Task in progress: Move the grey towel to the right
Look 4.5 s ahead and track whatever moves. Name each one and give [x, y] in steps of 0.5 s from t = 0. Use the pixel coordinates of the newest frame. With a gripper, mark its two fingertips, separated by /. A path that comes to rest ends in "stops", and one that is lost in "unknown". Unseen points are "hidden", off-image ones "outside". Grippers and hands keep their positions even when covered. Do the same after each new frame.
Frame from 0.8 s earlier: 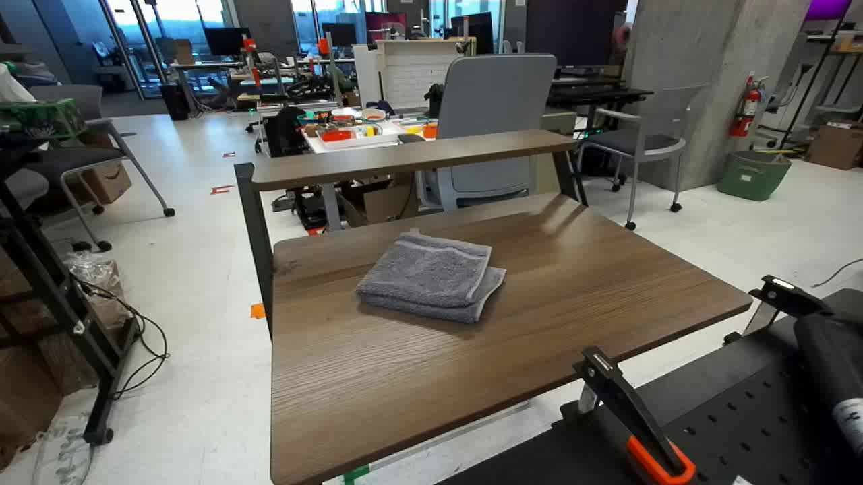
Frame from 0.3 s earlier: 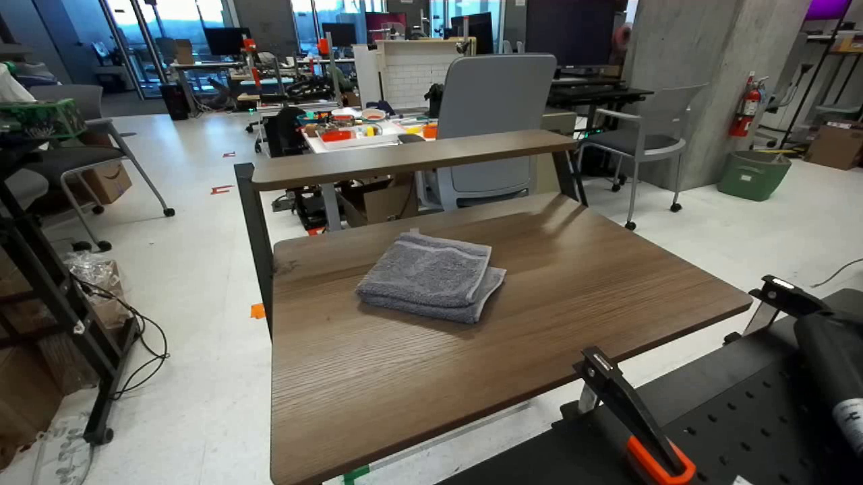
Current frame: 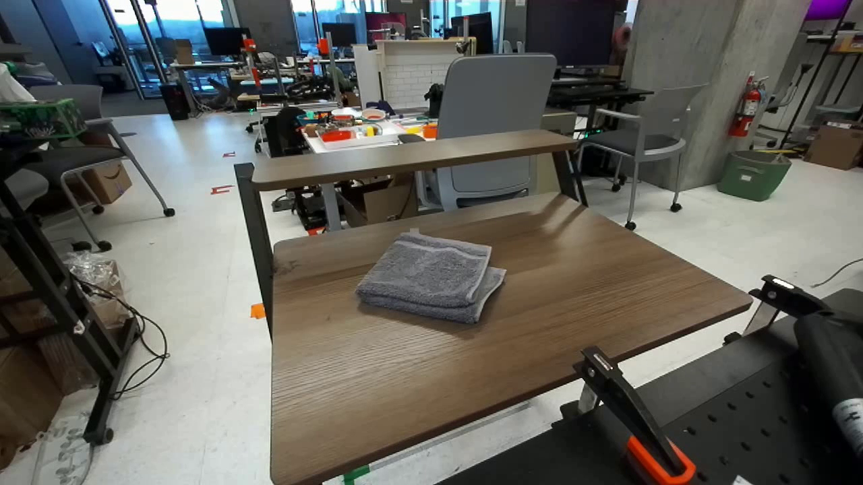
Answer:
grey towel: [430, 278] [430, 278] [430, 278] [430, 278] [430, 278] [430, 278] [430, 278] [431, 275] [445, 268] [489, 257]
gripper: outside outside outside [501, 95]/[399, 92] [469, 175]/[389, 174] [472, 221]/[404, 219] [466, 262]/[405, 259] [459, 283]/[403, 279] [466, 279]/[414, 272] [500, 275]/[455, 257]

